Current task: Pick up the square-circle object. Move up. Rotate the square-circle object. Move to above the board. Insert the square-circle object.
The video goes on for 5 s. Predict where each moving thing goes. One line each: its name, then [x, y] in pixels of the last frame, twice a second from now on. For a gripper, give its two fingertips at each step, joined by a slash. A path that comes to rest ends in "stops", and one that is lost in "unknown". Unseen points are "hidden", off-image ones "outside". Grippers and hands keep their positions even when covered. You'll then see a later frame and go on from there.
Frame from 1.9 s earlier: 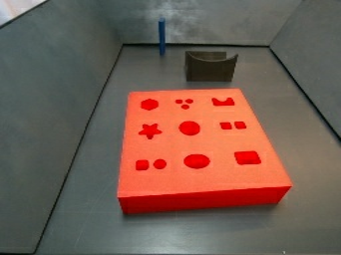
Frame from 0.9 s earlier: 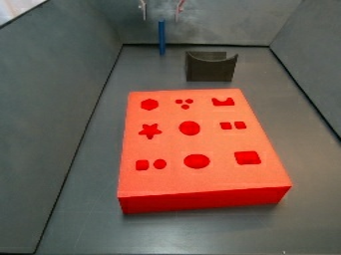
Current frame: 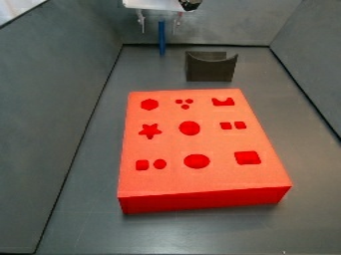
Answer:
blue square-circle peg: [162, 37] [161, 36] [163, 35] [165, 25] [162, 17] [156, 10] [151, 6] [148, 9] [148, 21] [149, 39] [150, 54]
gripper: [173, 34]/[147, 33] [167, 33]/[155, 33] [170, 31]/[159, 30] [173, 22]/[160, 21] [171, 12]/[158, 12] outside outside outside [158, 13]/[142, 13] [159, 37]/[144, 37] [159, 54]/[145, 54]

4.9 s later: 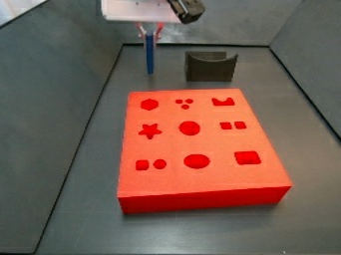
blue square-circle peg: [150, 53] [150, 59] [150, 59] [150, 59] [150, 59] [150, 59] [150, 59] [150, 59] [150, 59] [151, 59] [151, 39]
gripper: [159, 50]/[145, 50] [169, 50]/[137, 50] [169, 27]/[134, 27] [167, 30]/[135, 26] [164, 32]/[138, 25] [159, 34]/[143, 23] [153, 35]/[148, 23] [150, 38]/[151, 25] [150, 57]/[152, 43] [152, 59]/[152, 52] [152, 42]/[152, 35]

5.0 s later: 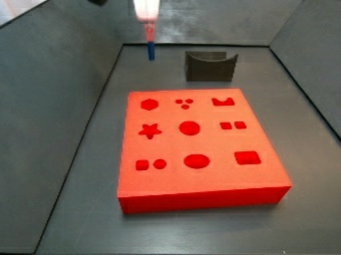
blue square-circle peg: [151, 39] [150, 19] hidden hidden hidden hidden hidden hidden [169, 3] [168, 23] [162, 70]
gripper: [152, 42]/[152, 35] [151, 14]/[151, 7] outside outside outside outside outside outside outside [187, 23]/[153, 23] [179, 81]/[147, 84]

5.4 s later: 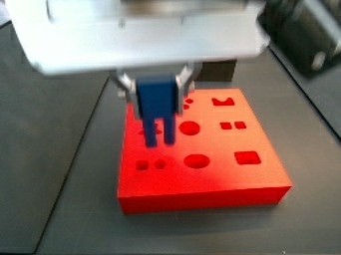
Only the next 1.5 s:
blue square-circle peg: [157, 108] [151, 130] [153, 136] [147, 136]
gripper: [175, 115]/[145, 118] [167, 136]/[137, 140] [172, 138]/[143, 141] [163, 139]/[134, 142]

